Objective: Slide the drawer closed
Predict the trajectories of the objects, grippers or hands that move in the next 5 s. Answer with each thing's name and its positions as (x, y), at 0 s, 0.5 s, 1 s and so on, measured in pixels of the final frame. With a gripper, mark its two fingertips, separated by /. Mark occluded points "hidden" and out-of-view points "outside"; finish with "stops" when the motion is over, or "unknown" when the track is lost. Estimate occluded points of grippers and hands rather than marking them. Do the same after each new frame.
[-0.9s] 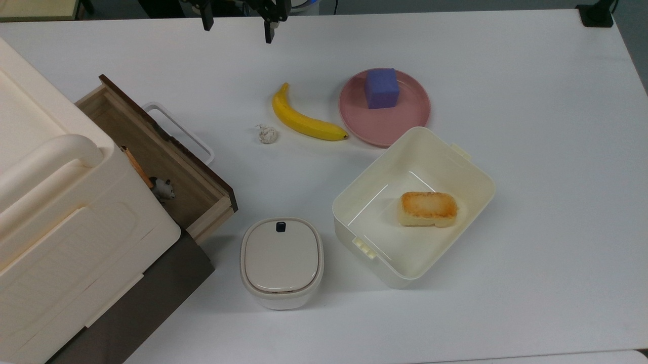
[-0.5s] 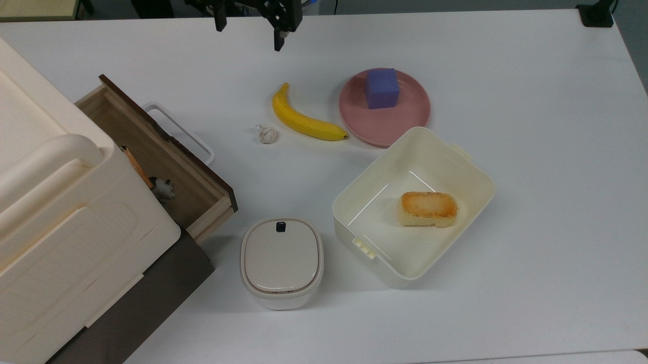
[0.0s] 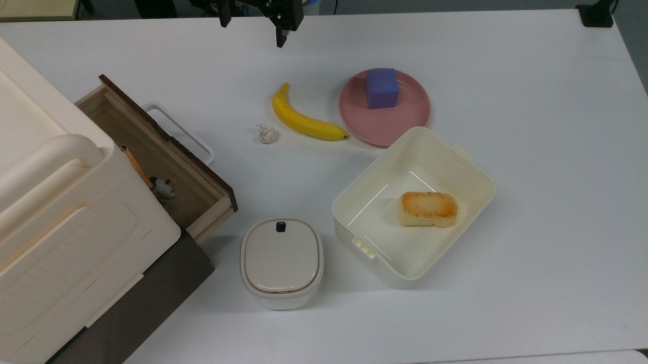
wooden drawer with white handle: (124, 184) (124, 184) (124, 184) (124, 184) (117, 188) (97, 203) (80, 216) (74, 221) stops
gripper: (228, 25)/(279, 43) (235, 40)/(265, 53) (255, 72)/(256, 72) (234, 111)/(234, 111) (199, 136)/(199, 136) (160, 150)/(160, 150) (139, 149)/(139, 149) (132, 147)/(132, 147) (207, 105)/(208, 106) (215, 54)/(215, 54) (224, 24)/(224, 24)

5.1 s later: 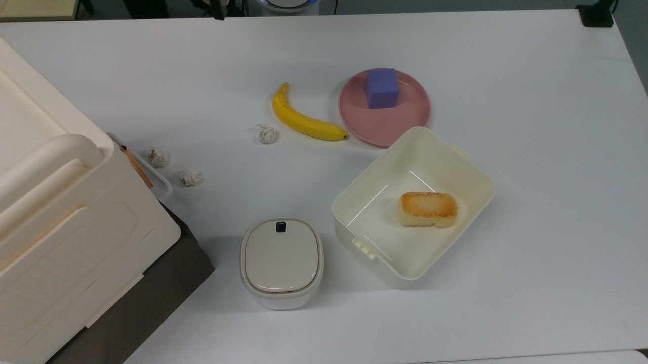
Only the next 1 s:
gripper: (221, 18)/(221, 18) (209, 17)/(246, 21) (195, 9)/(252, 15)

